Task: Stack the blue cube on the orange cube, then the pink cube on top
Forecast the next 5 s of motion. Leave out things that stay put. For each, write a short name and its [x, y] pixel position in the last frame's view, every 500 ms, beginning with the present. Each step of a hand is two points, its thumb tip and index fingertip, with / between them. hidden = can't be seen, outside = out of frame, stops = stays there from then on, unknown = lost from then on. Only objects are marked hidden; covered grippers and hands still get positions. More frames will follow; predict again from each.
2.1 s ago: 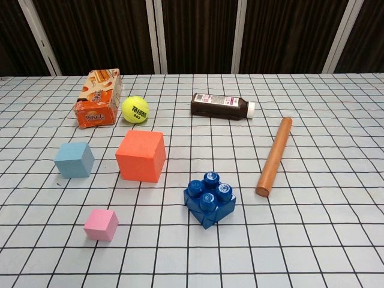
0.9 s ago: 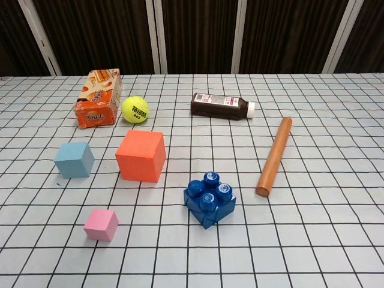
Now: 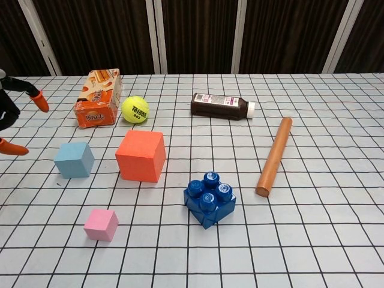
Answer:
light blue cube: [74, 160] [74, 160] [74, 160] [74, 160] [75, 159] [76, 158] [80, 142] [99, 121] [132, 124] [137, 127] [134, 129]
robot hand with orange fingertips: [28, 152]/[47, 111] [52, 158]/[68, 121] [59, 163]/[72, 129] [65, 169]/[76, 139] [67, 167]/[76, 142] [68, 164]/[76, 142] [70, 148]/[79, 126] [88, 126]/[98, 105] [123, 127]/[133, 106] [128, 131]/[137, 110] [125, 133]/[135, 111]

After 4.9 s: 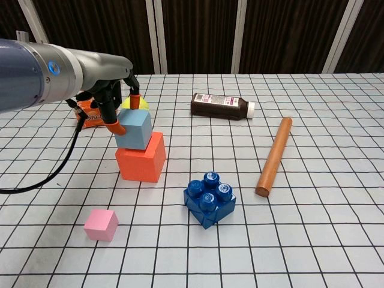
robot hand with orange fingertips: [125, 133]/[134, 111] [127, 134]/[137, 113] [126, 136]/[136, 115] [126, 140]/[139, 112] [125, 141]/[143, 106] [83, 106]/[104, 68] [29, 169]/[65, 127] [46, 215]/[81, 174] [63, 236]/[96, 197] [75, 243]/[105, 206] [78, 242]/[105, 208]

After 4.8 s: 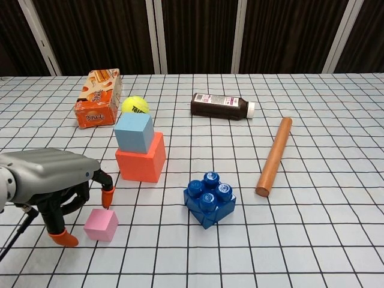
pink cube: [101, 225] [101, 225] [101, 225] [101, 225] [101, 223] [99, 211] [99, 169] [110, 119] [121, 100] [119, 102] [116, 105]
robot hand with orange fingertips: [77, 244]/[106, 208] [80, 239]/[104, 208] [88, 241]/[110, 211] [90, 236]/[109, 210] [92, 232]/[107, 209] [89, 220]/[104, 197] [89, 177]/[103, 154] [101, 125]/[113, 105] [114, 103]/[122, 87] [112, 105]/[121, 90] [110, 107]/[120, 93]

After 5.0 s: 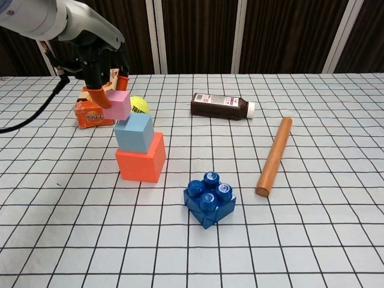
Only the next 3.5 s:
pink cube: [116, 105] [127, 109] [129, 112] [127, 112] [129, 112] stops
robot hand with orange fingertips: [110, 107]/[120, 93] [120, 111]/[130, 97] [121, 114]/[131, 100] [120, 114]/[130, 100] [118, 120]/[135, 98] [108, 111]/[133, 81] [53, 105]/[67, 73] [0, 102]/[2, 68]

